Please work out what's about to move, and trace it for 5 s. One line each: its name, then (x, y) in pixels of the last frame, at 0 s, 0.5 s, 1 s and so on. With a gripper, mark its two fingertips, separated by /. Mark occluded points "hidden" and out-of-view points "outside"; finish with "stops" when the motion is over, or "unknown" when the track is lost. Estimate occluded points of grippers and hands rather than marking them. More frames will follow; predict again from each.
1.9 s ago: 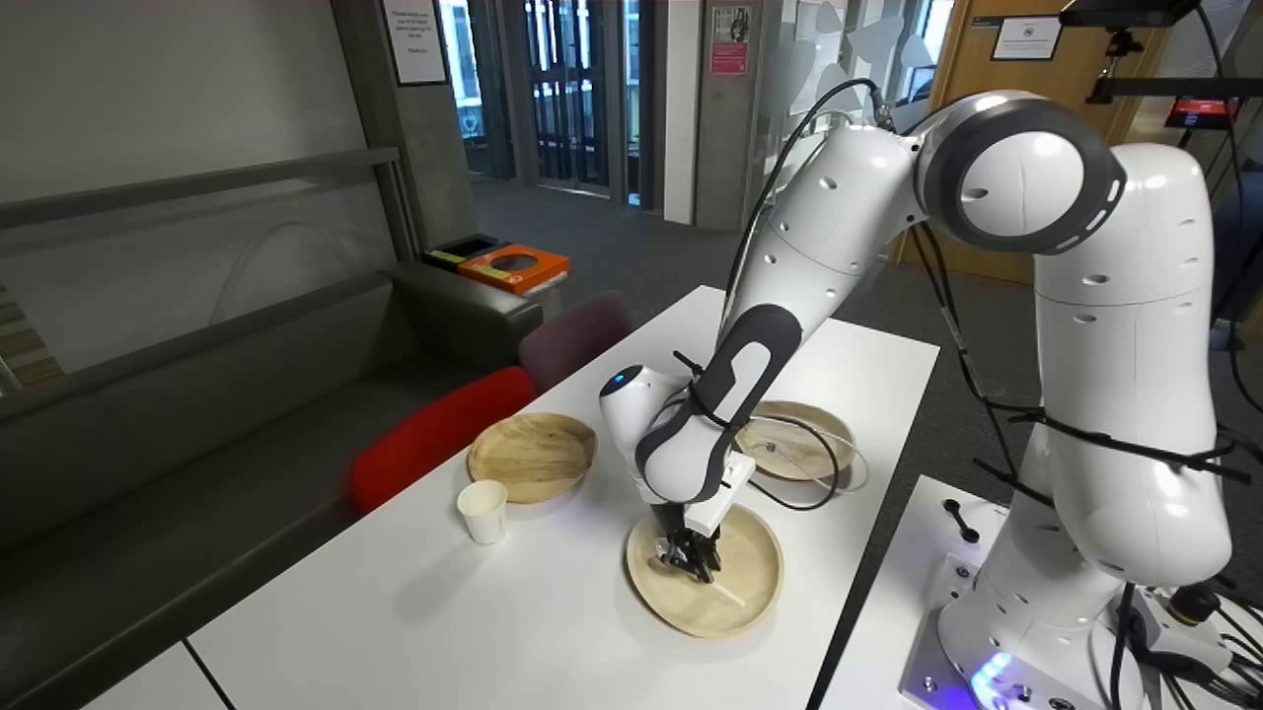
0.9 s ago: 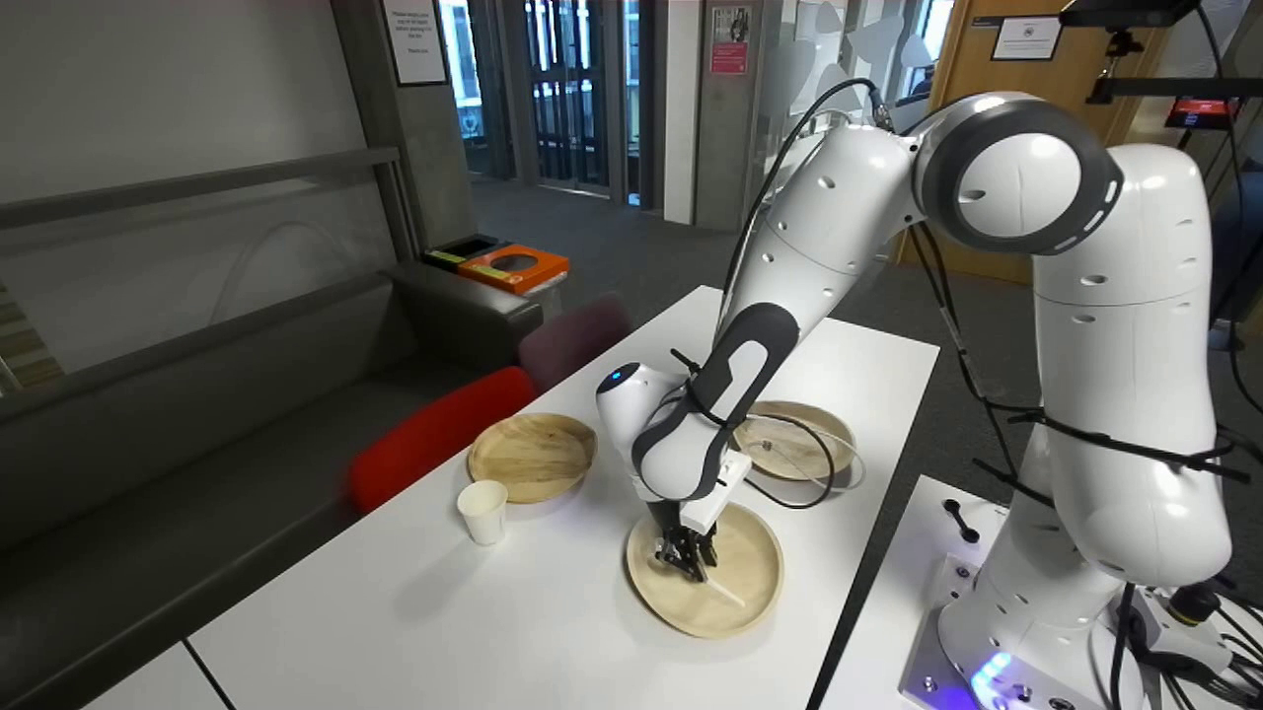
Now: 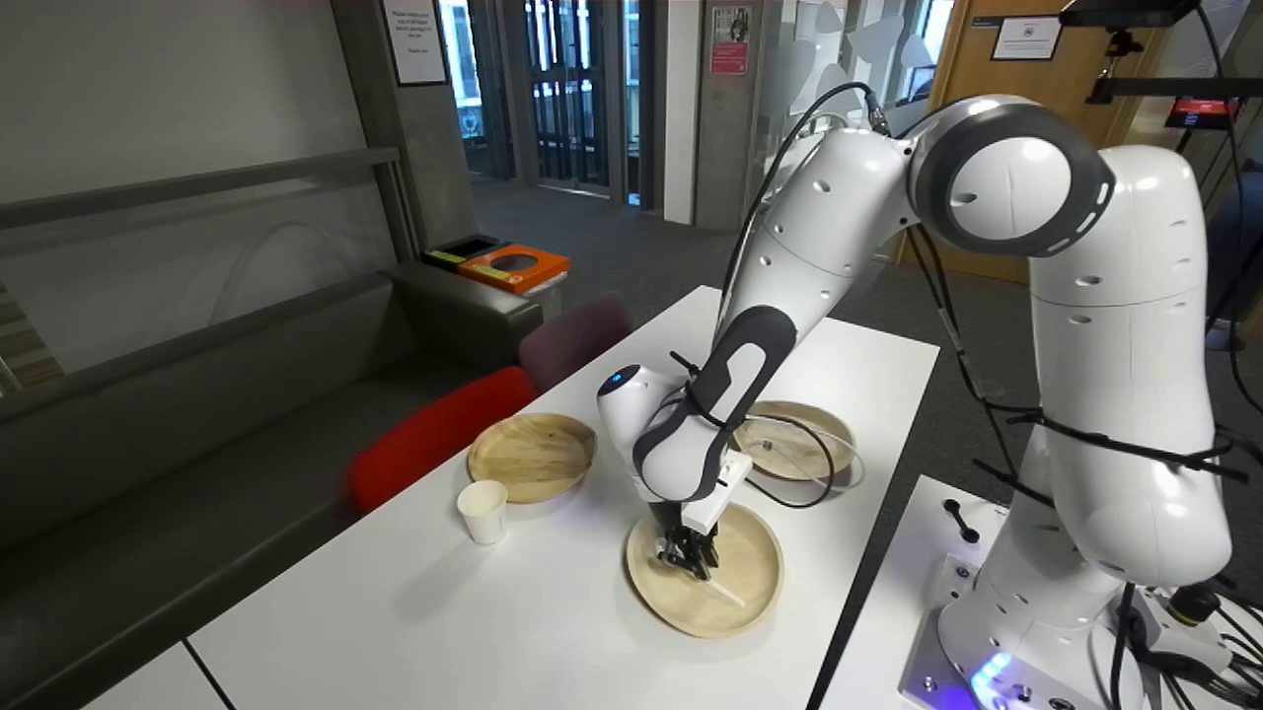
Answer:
white plastic spoon: (703, 576) (703, 575) (704, 574) (705, 574) (705, 573) (705, 572) (704, 571) (703, 569) (712, 557) (720, 546) (715, 542)
white plastic spoon: (703, 578) (703, 577) (704, 576) (705, 576) (705, 573) (705, 572) (704, 572) (703, 571) (712, 559) (720, 548) (715, 544)
gripper: (712, 564)/(704, 576) (708, 570)/(707, 570) (711, 558)/(699, 579) (711, 559)/(699, 577) (708, 565)/(703, 572) (707, 567)/(705, 570) (706, 567)/(704, 570) (705, 565)/(703, 568) (716, 557)/(714, 561) (723, 543)/(721, 546) (723, 540)/(721, 543)

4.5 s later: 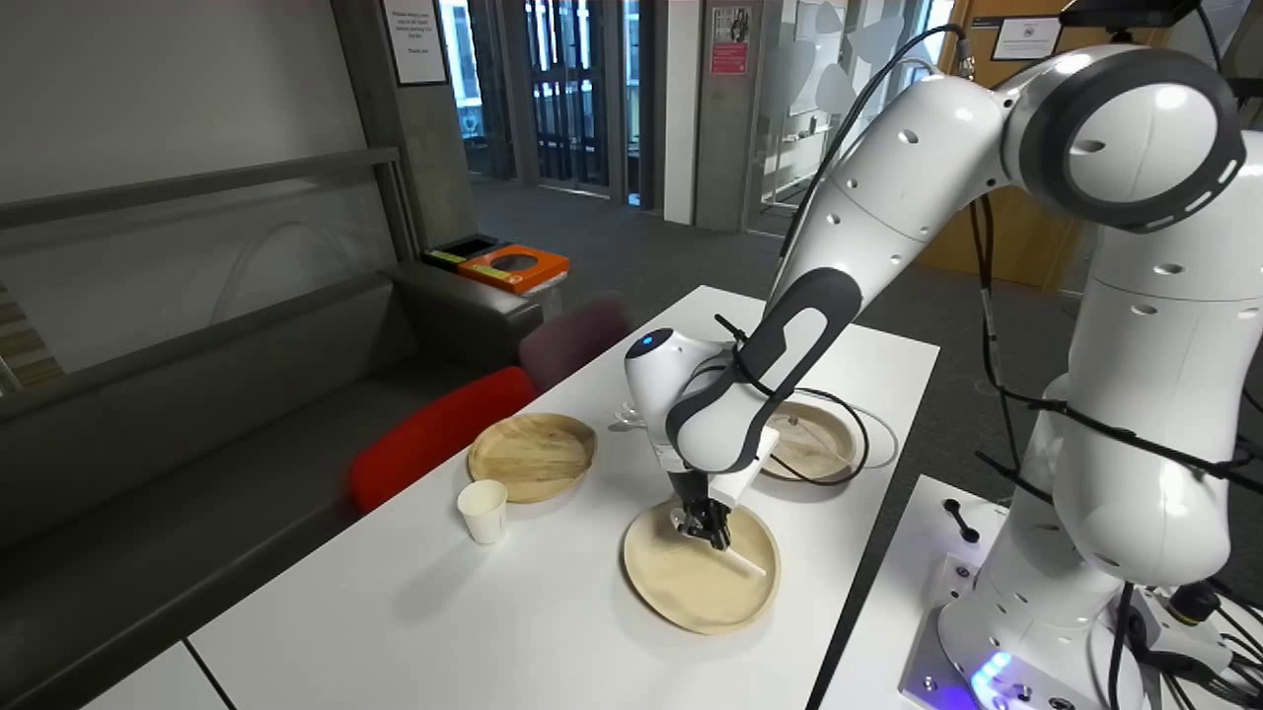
white plastic spoon: (720, 546) (715, 542) (710, 538) (705, 534) (697, 538) (695, 553) stops
white plastic spoon: (720, 548) (715, 544) (710, 540) (705, 536) (697, 540) (695, 555) stops
gripper: (722, 543)/(720, 546) (723, 540)/(721, 543) (712, 534)/(710, 537) (704, 529)/(702, 532) (699, 532)/(697, 535) (697, 546)/(696, 549) (695, 561)/(694, 564) (700, 554)/(694, 566) (694, 529)/(676, 565) (687, 523)/(670, 553) (672, 526)/(659, 548)

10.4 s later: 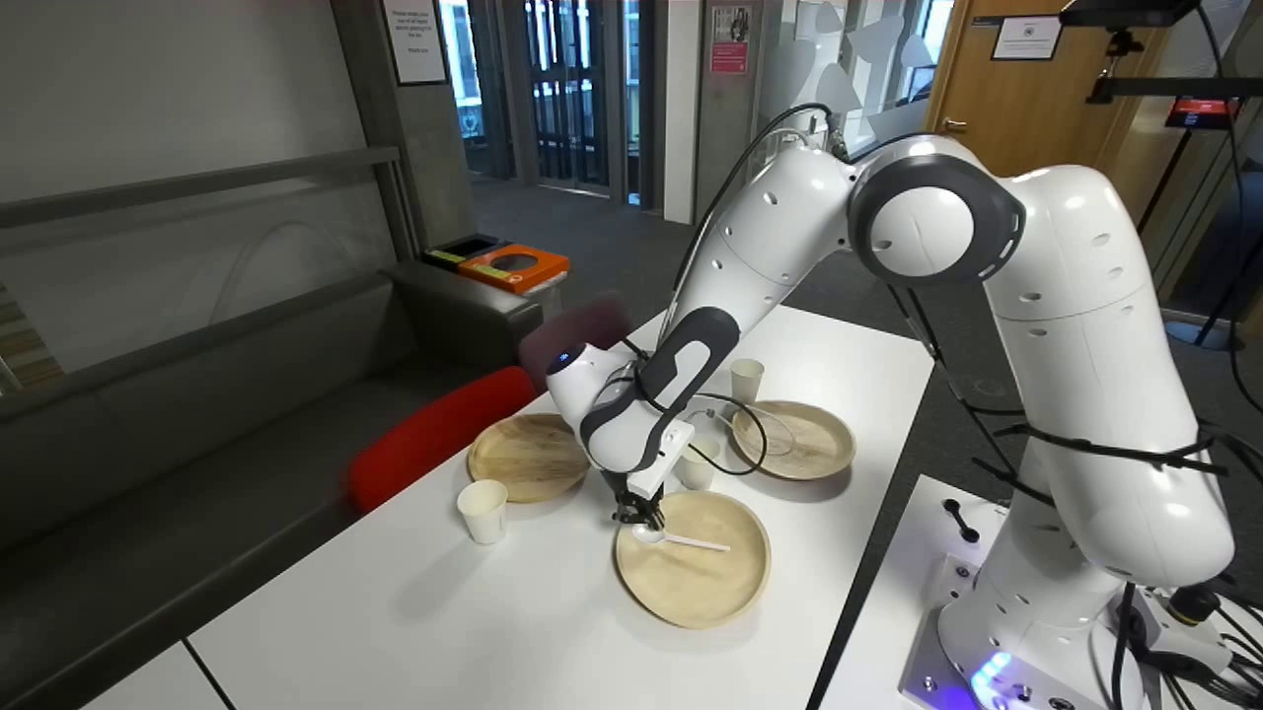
white plastic spoon: (679, 540) (681, 546) (681, 554) (674, 568) (671, 572) (675, 571) (668, 549) (633, 456) (621, 383) (625, 330) (646, 327)
white plastic spoon: (679, 540) (681, 546) (681, 554) (671, 570) stops
gripper: (659, 525)/(658, 526) (674, 527)/(674, 528) (656, 537)/(655, 538) (655, 541)/(654, 543) (655, 542)/(654, 542) (662, 543)/(662, 544) (656, 527)/(656, 527) (630, 436)/(630, 436) (605, 328)/(605, 328) (619, 294)/(618, 294) (647, 308)/(647, 308)

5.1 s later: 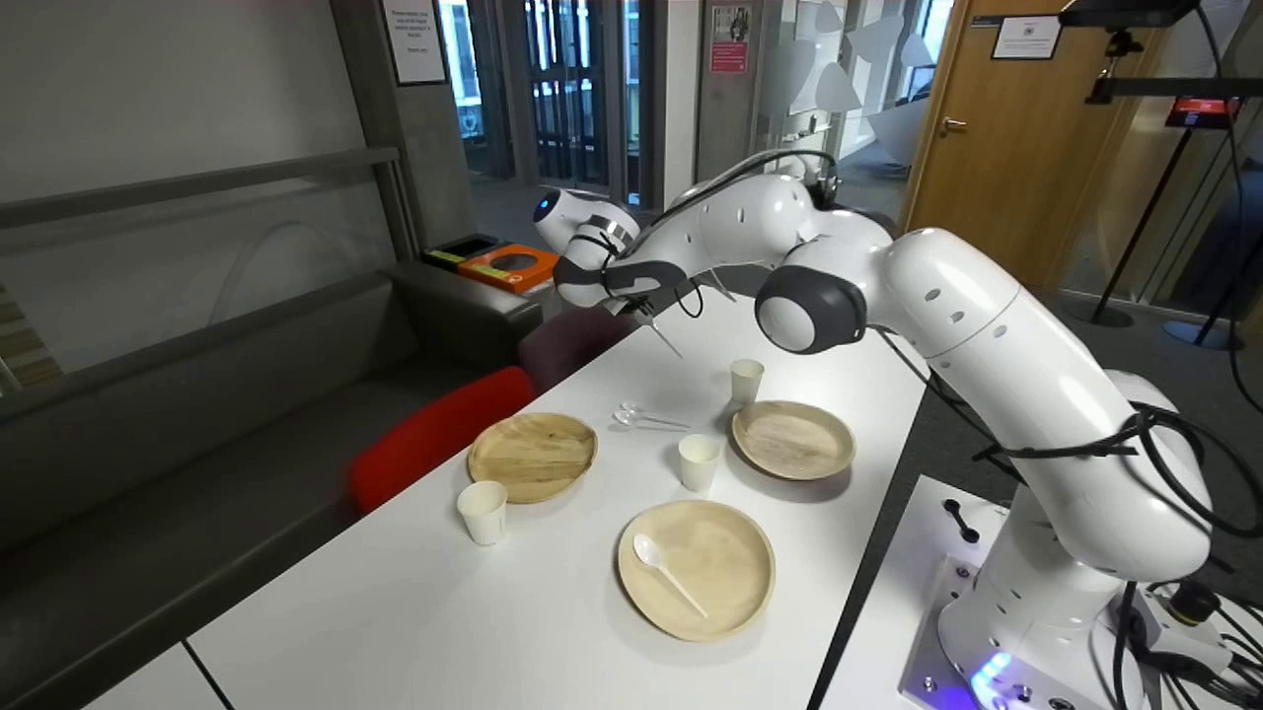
white plastic spoon: (653, 329) (657, 353) (661, 377) (662, 392) (660, 401) stops
gripper: (651, 311)/(651, 311) (656, 333)/(656, 333) (663, 363)/(663, 363) (650, 391)/(650, 391) (644, 391)/(639, 402) (631, 355)/(613, 378) (636, 355)/(616, 379) (636, 372)/(618, 397) (635, 373)/(617, 398) (646, 375)/(623, 401) (658, 397)/(632, 426)

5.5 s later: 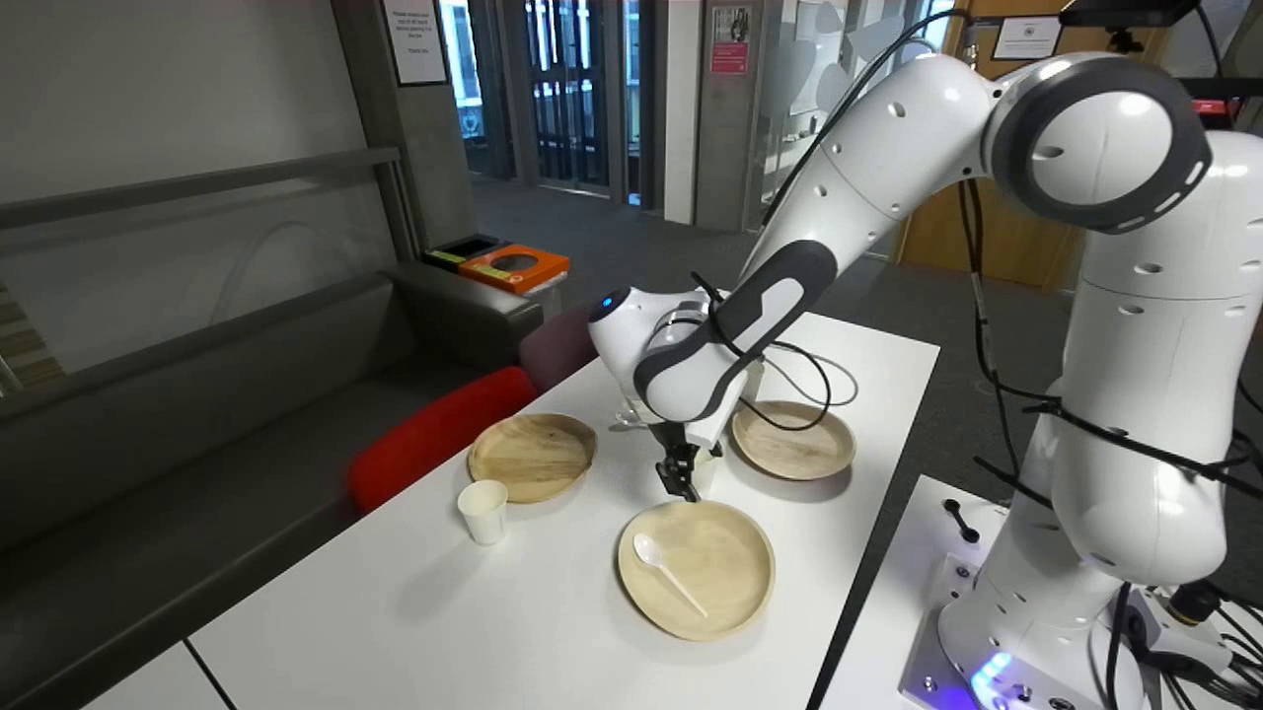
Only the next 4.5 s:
gripper: (714, 455)/(694, 496) (732, 458)/(713, 502) (731, 468)/(713, 512) (719, 503)/(703, 548) (699, 545)/(681, 592) (690, 556)/(669, 601) (690, 553)/(668, 598) (694, 544)/(671, 587) stops

